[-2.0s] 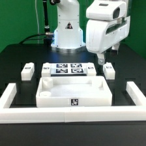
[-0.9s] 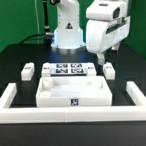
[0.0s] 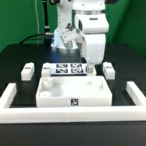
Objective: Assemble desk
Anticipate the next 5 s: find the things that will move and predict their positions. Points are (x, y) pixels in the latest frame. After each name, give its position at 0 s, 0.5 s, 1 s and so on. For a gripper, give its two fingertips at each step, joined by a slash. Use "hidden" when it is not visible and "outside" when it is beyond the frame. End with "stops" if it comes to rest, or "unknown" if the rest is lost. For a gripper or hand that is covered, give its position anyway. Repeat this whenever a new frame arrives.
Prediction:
white square tabletop: (74, 92) (74, 92) (74, 92) (76, 93) (78, 94) (81, 94) (99, 96) stops
gripper: (89, 72)/(84, 64) (75, 80)/(70, 71) (71, 88)/(68, 77) (70, 85)/(69, 81) (70, 83)/(69, 82) (74, 84)/(73, 83) (92, 86)/(92, 85) (93, 87)/(92, 86) (93, 91)/(91, 83) (93, 92)/(91, 81) (96, 85)/(97, 75)

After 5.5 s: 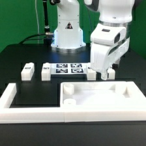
white table leg: (109, 71) (109, 71) (109, 71) (109, 71) (109, 71) (109, 71) (109, 71) (110, 67) (110, 62) (111, 57) (115, 53)
gripper: (106, 78)/(114, 70) (105, 72)/(121, 67) (107, 72)/(125, 69) (106, 68)/(125, 66) (103, 70)/(121, 68) (104, 72)/(122, 70) (103, 76)/(121, 74) (108, 75)/(116, 75) (108, 74)/(116, 74) (109, 56)/(118, 55) (116, 41)/(126, 39)

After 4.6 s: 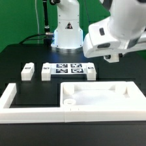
white table leg: (111, 56) (116, 53) (120, 50) (126, 54) (131, 58) (132, 66) (131, 75) (133, 79) (134, 83) (135, 83) (134, 82)
gripper: (110, 57)/(119, 56) (118, 38)/(128, 36) (119, 38)/(129, 36) (123, 33)/(134, 32) (122, 40)/(133, 39) (128, 44)/(138, 43) (125, 54)/(136, 53) (128, 58)/(139, 56) (131, 63)/(142, 62) (132, 63)/(142, 62) (125, 64)/outside

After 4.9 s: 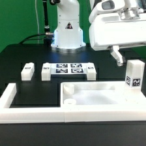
gripper: (126, 64)/outside (125, 64)/outside (125, 66)/outside (123, 67)/outside (129, 67)/(145, 64) (131, 66)/(143, 65) (128, 67)/(139, 68) (130, 66)/(138, 69) (129, 66)/(142, 69) (122, 68)/outside (122, 73)/outside

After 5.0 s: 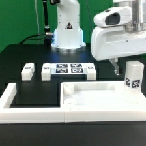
gripper: (122, 73)/outside (128, 72)/(140, 71) (128, 71)/(139, 73) (138, 71)/(143, 74) (130, 68)/outside (123, 71)/outside (120, 73)/outside (128, 72)/(140, 72) (129, 71)/(138, 73) (136, 70)/(140, 73) (129, 69)/(145, 74)

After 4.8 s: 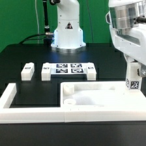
gripper: (133, 69)/(142, 74) (127, 70)/outside (119, 75)/(145, 73) (126, 74)/(139, 74) (127, 73)/(137, 75) (131, 72)/(134, 76) (131, 72)/(134, 77) (131, 57)/(139, 63) (131, 56)/(139, 63) (123, 48)/(136, 52) (118, 51)/(139, 53)

